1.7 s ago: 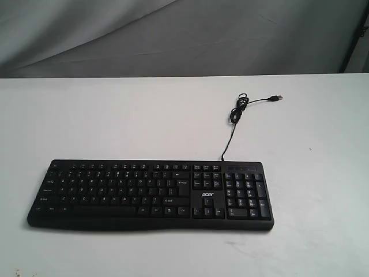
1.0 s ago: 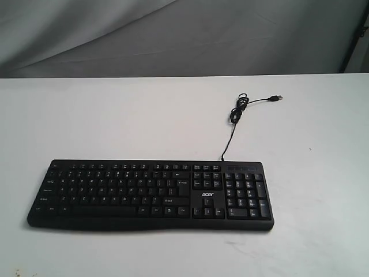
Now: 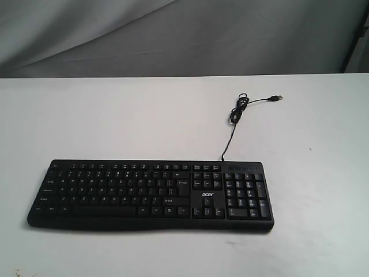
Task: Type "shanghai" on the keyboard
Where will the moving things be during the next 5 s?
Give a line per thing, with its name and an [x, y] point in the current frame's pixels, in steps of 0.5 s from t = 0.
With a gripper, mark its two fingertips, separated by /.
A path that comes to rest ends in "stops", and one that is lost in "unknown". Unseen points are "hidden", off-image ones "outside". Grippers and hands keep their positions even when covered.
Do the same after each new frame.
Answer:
robot's right gripper: outside [285, 64]/[285, 64] [102, 117]/[102, 117] [76, 170]/[76, 170] [62, 189]/[62, 189] [65, 192]/[65, 192] [65, 191]/[65, 191] [66, 164]/[66, 164] [117, 175]/[117, 175] [108, 183]/[108, 183] [105, 186]/[105, 186]

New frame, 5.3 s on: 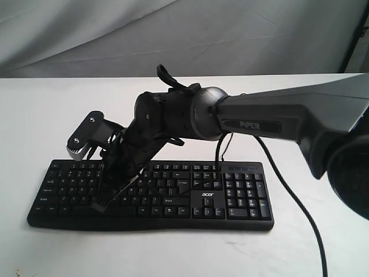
robot's right gripper: [105, 186]/[105, 186] [106, 190]/[106, 190] [107, 191]/[107, 191] [60, 175]/[60, 175] [54, 182]/[54, 182] [53, 189]/[53, 189] [54, 190]/[54, 190] [55, 191]/[55, 191] [63, 174]/[63, 174] [100, 181]/[100, 181] [109, 190]/[109, 190]

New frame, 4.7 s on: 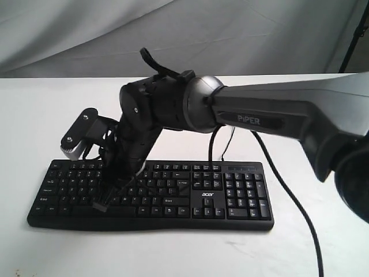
robot's right gripper: [110, 186]/[110, 186] [106, 190]/[106, 190] [108, 194]/[108, 194] [109, 200]/[109, 200] [96, 183]/[96, 183] [99, 189]/[99, 189] [99, 189]/[99, 189] [99, 191]/[99, 191] [100, 186]/[100, 186] [106, 185]/[106, 185] [105, 183]/[105, 183]

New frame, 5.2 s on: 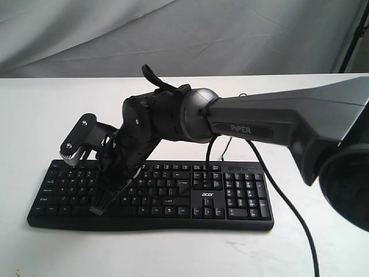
robot's right gripper: [105, 186]/[105, 186] [107, 191]/[107, 191] [107, 191]/[107, 191] [107, 191]/[107, 191] [105, 184]/[105, 184] [79, 171]/[79, 171] [57, 180]/[57, 180] [53, 184]/[53, 184] [52, 188]/[52, 188] [53, 189]/[53, 189] [55, 192]/[55, 192]

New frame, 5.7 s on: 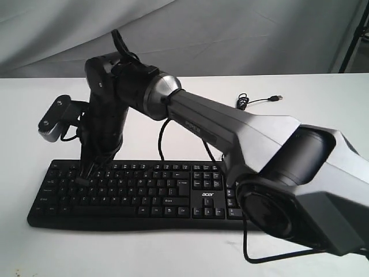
robot's right gripper: [92, 170]/[92, 170] [108, 168]/[108, 168] [122, 178]/[122, 178] [125, 180]/[125, 180] [127, 178]/[127, 178] [126, 179]/[126, 179] [125, 179]/[125, 179] [126, 183]/[126, 183] [124, 172]/[124, 172] [129, 104]/[129, 104] outside

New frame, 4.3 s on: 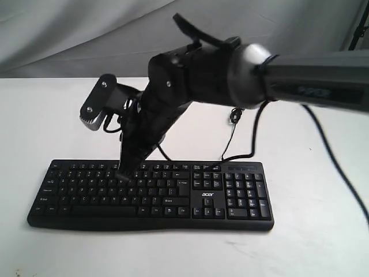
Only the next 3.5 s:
robot's right gripper: [129, 151]/[129, 151] [146, 25]/[146, 25] outside outside stops

